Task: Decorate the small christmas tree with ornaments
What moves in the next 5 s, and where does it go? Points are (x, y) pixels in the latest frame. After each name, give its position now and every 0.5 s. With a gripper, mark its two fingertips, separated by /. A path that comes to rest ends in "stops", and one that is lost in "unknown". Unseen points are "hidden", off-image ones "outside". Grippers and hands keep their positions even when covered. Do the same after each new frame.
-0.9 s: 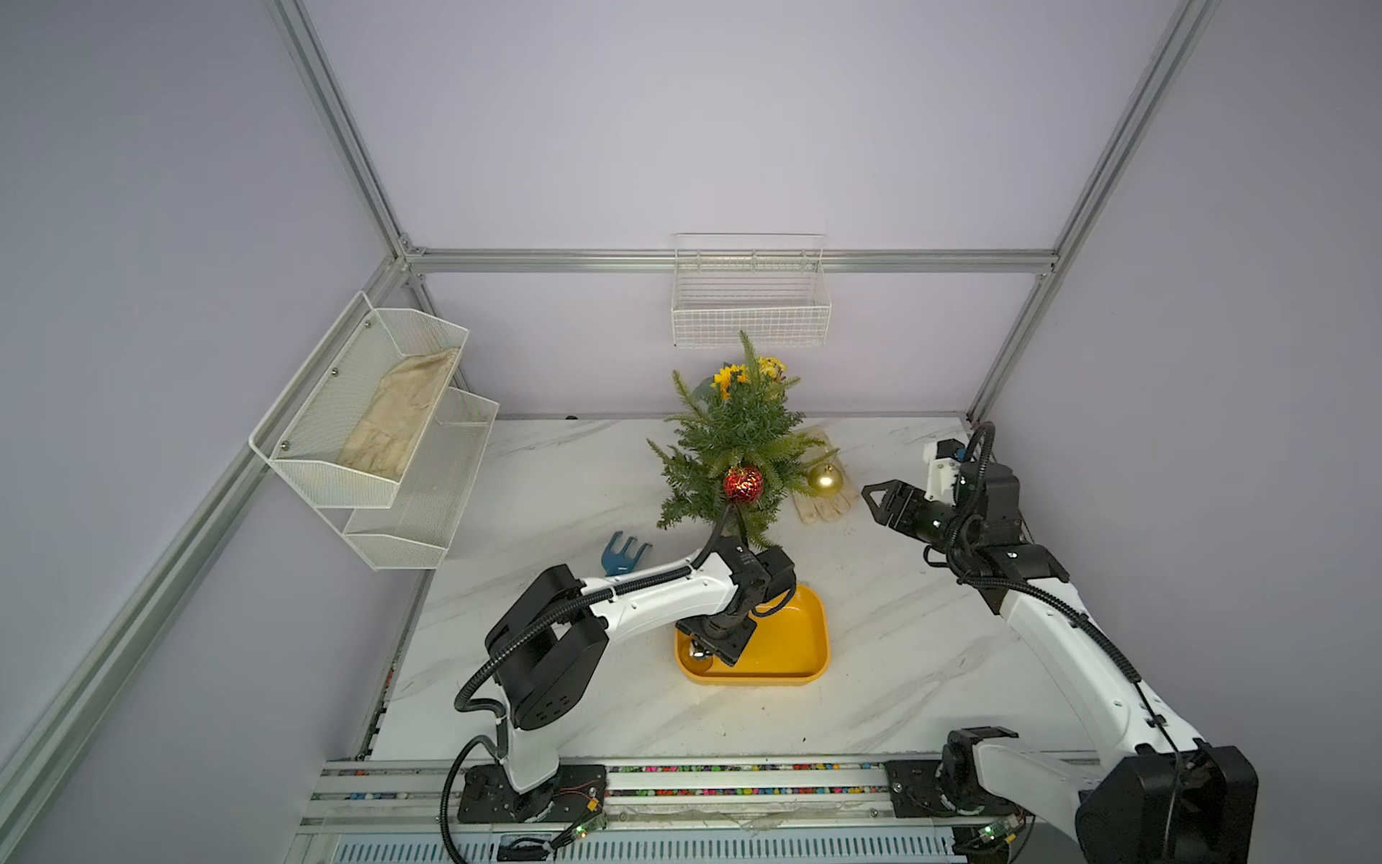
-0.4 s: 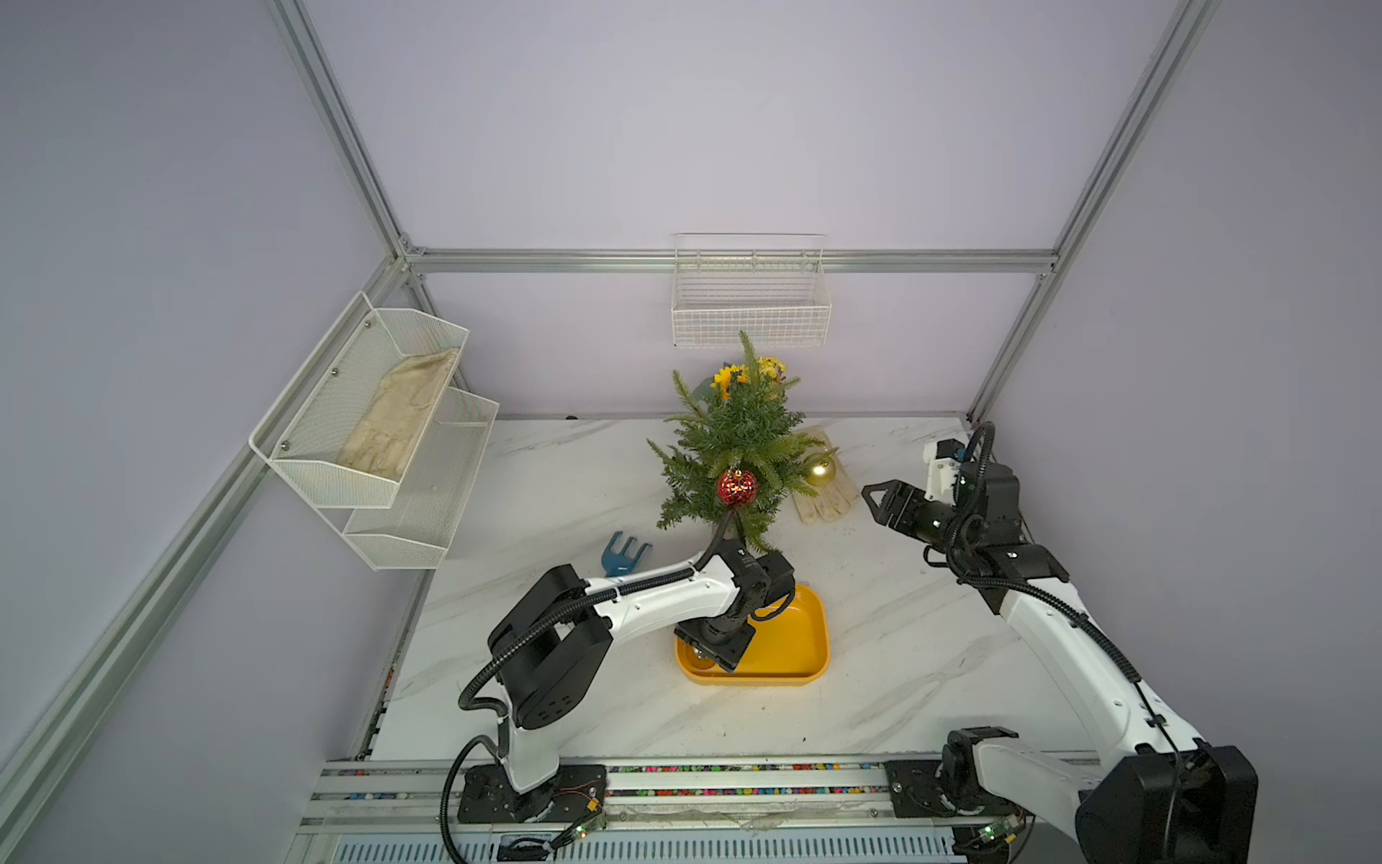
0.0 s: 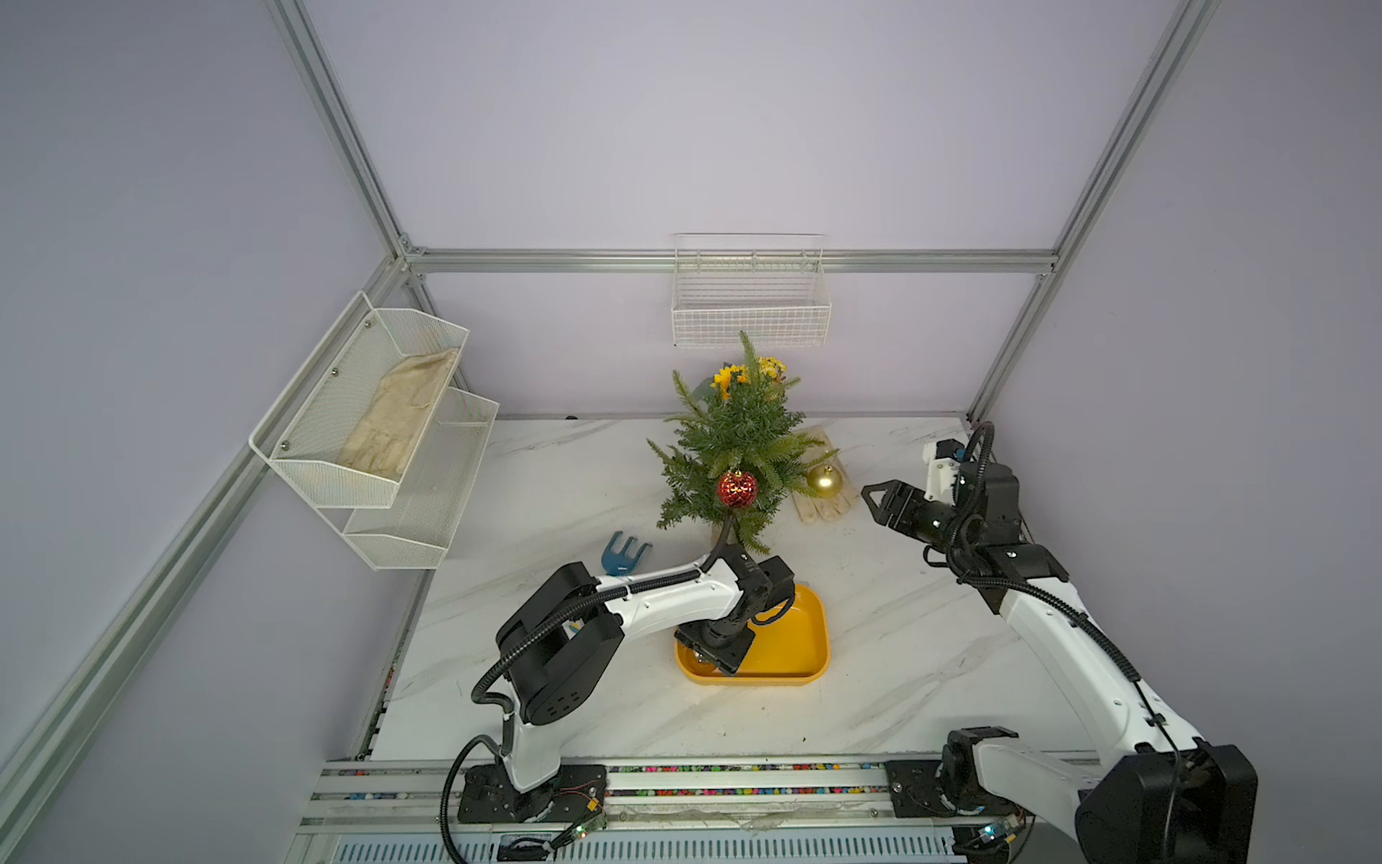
shiny silver ball ornament: (704, 652) (704, 652) hidden hidden hidden (672, 487) (677, 459) (672, 446) (675, 456) (663, 461) (653, 466)
robot's left gripper: (689, 646)/(719, 667) (691, 646)/(718, 665) (699, 620)/(729, 638) (692, 595)/(725, 610) (644, 527)/(679, 535) (648, 473)/(681, 479) (665, 454)/(696, 458) (658, 442)/(687, 444) (665, 455)/(692, 456) (649, 457)/(677, 457) (639, 464)/(667, 464)

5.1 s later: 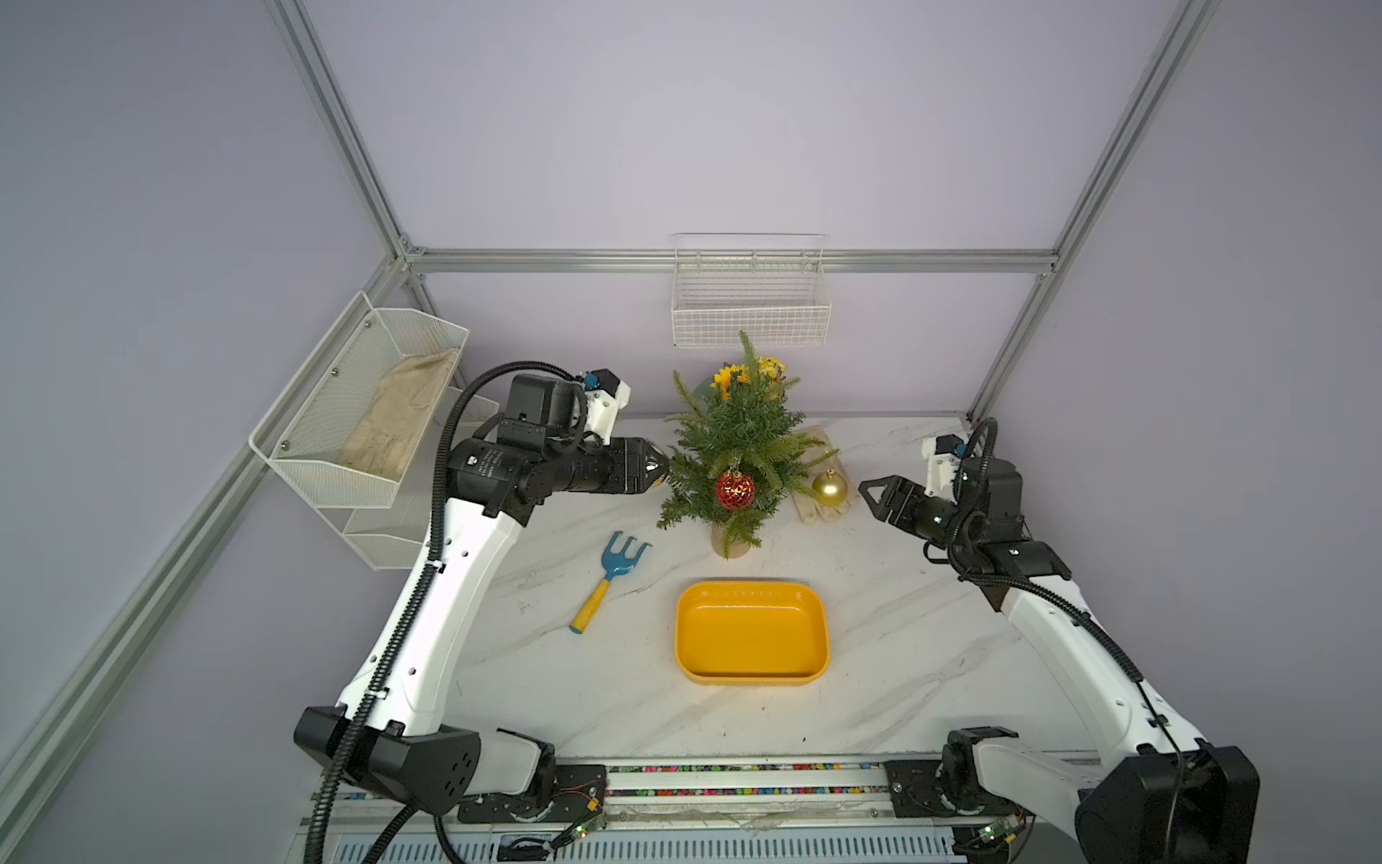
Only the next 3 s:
shiny silver ball ornament: (652, 467) (652, 486) (646, 497) (646, 509) (655, 531) (667, 529) (669, 529)
robot's left gripper: (637, 465)/(665, 464) (638, 482)/(665, 481) (632, 493)/(659, 491) (627, 498)/(664, 495) (615, 499)/(658, 496) (552, 528)/(608, 518) (513, 548)/(568, 538)
robot's right gripper: (861, 485)/(887, 497) (861, 485)/(887, 497) (861, 485)/(887, 497) (861, 485)/(887, 497) (862, 486)/(887, 497) (879, 473)/(925, 492) (884, 513)/(935, 522)

